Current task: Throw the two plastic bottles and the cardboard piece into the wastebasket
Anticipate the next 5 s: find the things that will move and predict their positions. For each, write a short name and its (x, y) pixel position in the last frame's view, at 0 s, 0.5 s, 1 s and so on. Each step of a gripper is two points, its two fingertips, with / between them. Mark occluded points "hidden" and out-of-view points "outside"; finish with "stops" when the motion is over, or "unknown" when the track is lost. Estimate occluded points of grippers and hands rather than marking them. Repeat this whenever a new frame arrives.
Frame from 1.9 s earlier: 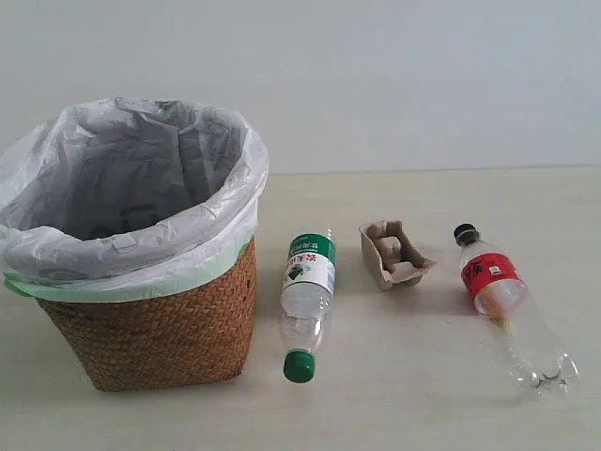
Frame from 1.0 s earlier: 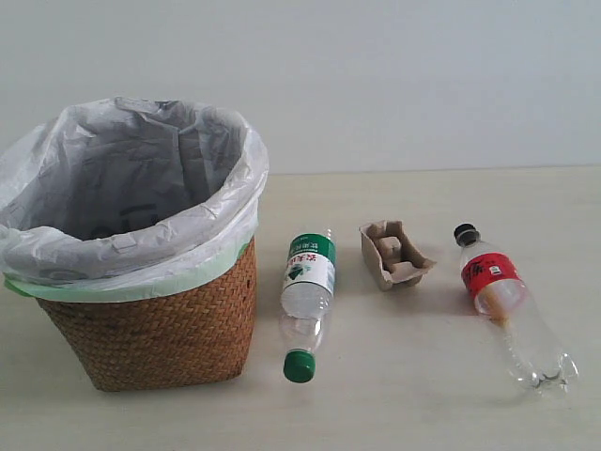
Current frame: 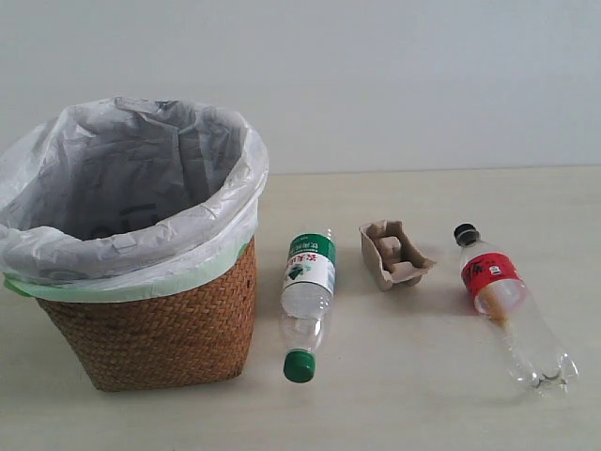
clear bottle with red label: (514, 308) (514, 308) (514, 308) (514, 308) (514, 308) (514, 308) (521, 299) (535, 267) (550, 186) hidden (333, 19)
robot's right gripper: outside (555, 238)/outside (502, 280)/(596, 266) (481, 312)/(565, 297) (476, 320)/(557, 304) (476, 321)/(557, 304) (496, 317)/(537, 311) (504, 280)/(548, 274) (594, 144)/outside outside outside

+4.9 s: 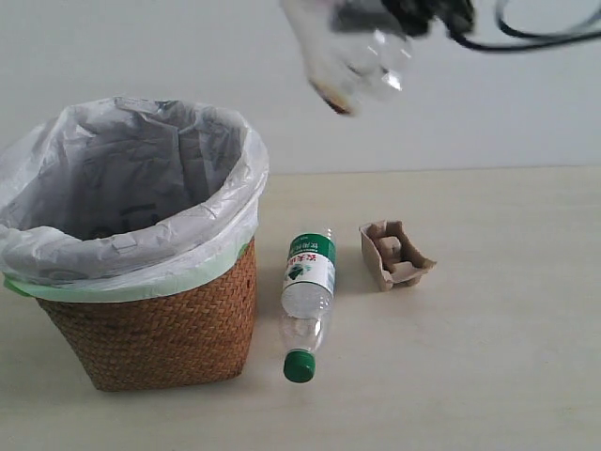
clear bottle with green cap: (307, 301) (307, 301) (307, 301) (307, 301) (307, 301) (307, 301) (307, 301) (307, 301) (310, 300) (313, 300) (338, 260)
robot's right gripper: outside outside (292, 130)/(385, 122) (319, 263)/(403, 244) (330, 316)/(411, 295) (367, 329)/(428, 305) (304, 334)/(368, 309) (268, 288)/(330, 282) (280, 294)/(338, 293) (287, 305)/(331, 302) (302, 285)/(346, 276)

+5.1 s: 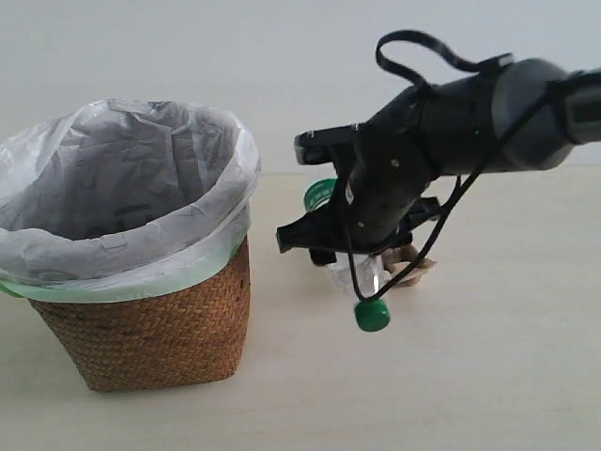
clear bottle with green cap: (346, 247) (547, 111) (353, 98) (220, 183) (154, 233) (174, 230) stops
brown cardboard piece: (394, 256) (394, 256) (394, 256) (394, 256) (394, 256) (394, 256) (394, 256) (394, 256) (399, 256) (414, 245) (503, 142)
robot's right gripper: (318, 260)/(364, 250) (522, 113)/(589, 80) (293, 93)/(352, 90) outside/(236, 10) (172, 28)/(280, 60) (360, 150)/(460, 127) (356, 229)/(435, 202) (365, 265)/(434, 239) (375, 275)/(416, 259) (396, 271)/(416, 263) (480, 147)/(507, 135)

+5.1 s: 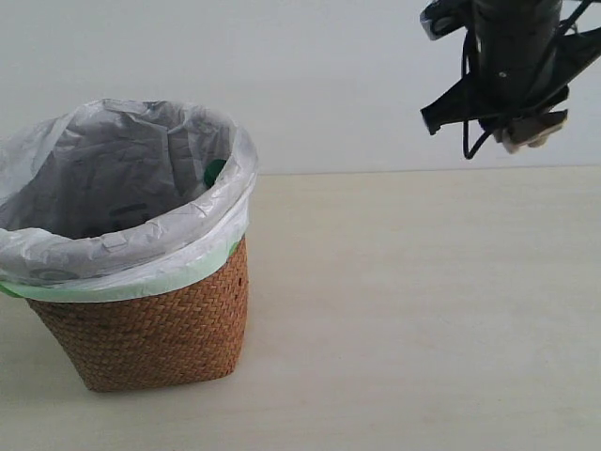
robot's right gripper: (502, 132)/(530, 120) outside outside/(216, 17) (213, 33)/(214, 33) outside outside outside outside outside outside outside

